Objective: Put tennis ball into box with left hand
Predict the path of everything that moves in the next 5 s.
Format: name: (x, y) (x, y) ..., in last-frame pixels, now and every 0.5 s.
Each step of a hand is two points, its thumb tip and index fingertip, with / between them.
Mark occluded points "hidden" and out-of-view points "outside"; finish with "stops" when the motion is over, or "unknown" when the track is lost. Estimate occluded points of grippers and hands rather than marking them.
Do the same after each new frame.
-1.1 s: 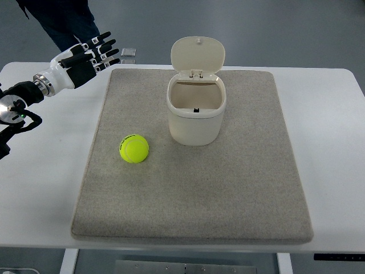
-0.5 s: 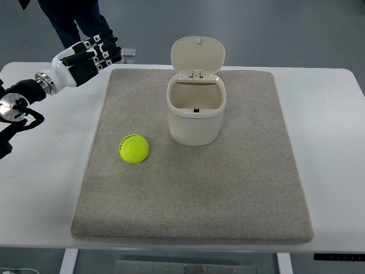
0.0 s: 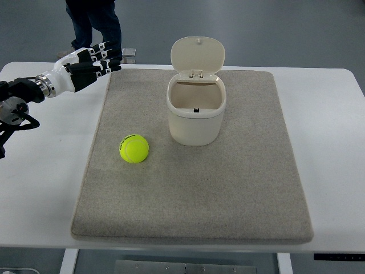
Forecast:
yellow tennis ball: (134, 149) (134, 149) (134, 149) (134, 149) (134, 149) (134, 149) (134, 149) (133, 151) (131, 147) (131, 128) (146, 81)
white and black robot hand: (100, 68)/(117, 42) (120, 92)/(124, 57) (105, 104)/(118, 63) (105, 122)/(128, 83) (105, 140)/(139, 103) (108, 152)/(147, 122) (112, 159)/(150, 135) (117, 160)/(149, 142) (119, 156)/(147, 142) (119, 139)/(148, 124) (132, 92)/(166, 78)

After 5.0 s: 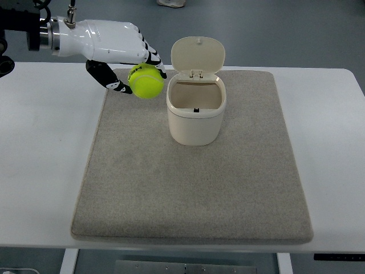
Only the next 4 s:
yellow tennis ball: (146, 81) (163, 90) (181, 99) (197, 109) (205, 118) hidden hidden hidden hidden
white and black robot hand: (132, 92)/(166, 78) (147, 94)/(186, 77) (162, 96)/(205, 77) (172, 98)/(220, 76) (152, 100)/(204, 64) (98, 79)/(139, 28) (77, 46)/(93, 7) (66, 35)/(78, 8) (61, 39)/(86, 13)

